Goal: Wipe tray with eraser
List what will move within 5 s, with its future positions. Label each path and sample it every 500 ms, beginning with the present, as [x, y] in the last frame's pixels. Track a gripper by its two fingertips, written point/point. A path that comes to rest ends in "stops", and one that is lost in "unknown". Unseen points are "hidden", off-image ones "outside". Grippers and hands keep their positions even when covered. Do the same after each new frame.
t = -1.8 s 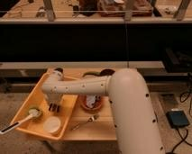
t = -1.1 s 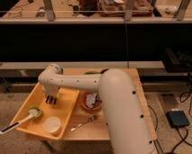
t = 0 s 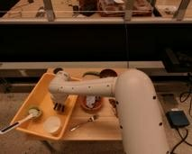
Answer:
small eraser: [59, 109] [52, 108] [52, 104] [57, 98] [61, 102] [61, 112] [52, 110] [51, 104] [58, 98] [64, 101] [60, 106]
robot's right gripper: [57, 104]/[56, 104] [49, 105]/[48, 105] [46, 99]/[44, 99] [54, 94]/[53, 93] [59, 97]/[58, 97] [59, 106]/[58, 106] [46, 107]/[45, 107] [46, 99]/[45, 99] [56, 92]/[55, 92] [62, 96]/[61, 96] [58, 100]/[56, 100]

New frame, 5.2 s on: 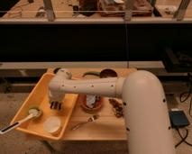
small eraser: [56, 107] [46, 108] [50, 101] [59, 100] [64, 106] [58, 110] [48, 108] [49, 102] [56, 100] [59, 105] [61, 110]
robot's right gripper: [53, 102]/[52, 102] [43, 103]/[42, 103] [47, 96]/[46, 96] [58, 95]/[57, 94] [62, 101]/[61, 101] [56, 104]/[55, 104] [46, 103]/[45, 103] [46, 97]/[45, 97] [54, 94]/[53, 94] [60, 98]/[59, 97] [60, 104]/[59, 103]

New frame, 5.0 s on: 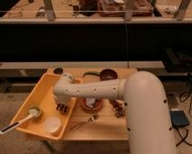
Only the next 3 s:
small eraser: [61, 110] [54, 110] [50, 106] [53, 104] [58, 104] [64, 104] [63, 109]
robot's right gripper: [60, 104]/[59, 103] [52, 104]/[51, 104] [46, 102]/[45, 102] [50, 95]/[49, 95] [58, 93]/[57, 93] [64, 96]/[63, 96] [62, 103]/[60, 102]

